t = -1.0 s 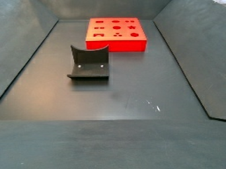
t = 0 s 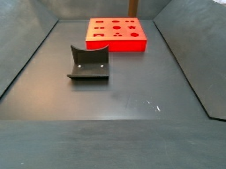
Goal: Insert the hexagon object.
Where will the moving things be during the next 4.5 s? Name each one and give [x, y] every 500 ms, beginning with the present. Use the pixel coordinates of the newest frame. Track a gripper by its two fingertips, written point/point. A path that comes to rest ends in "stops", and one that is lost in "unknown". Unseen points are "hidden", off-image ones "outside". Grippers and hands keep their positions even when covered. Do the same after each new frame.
brown hexagon peg: [133, 4] [133, 6] [136, 12] [138, 16] [139, 20] [137, 21] [137, 25] [137, 28] [137, 29] [137, 30]
robot gripper: outside outside [131, 8]/[141, 6] [134, 12]/[143, 10] [135, 16]/[144, 14] [133, 18]/[142, 16] [132, 23]/[141, 21] [133, 26]/[141, 24] [133, 29]/[141, 26] [133, 30]/[141, 28]

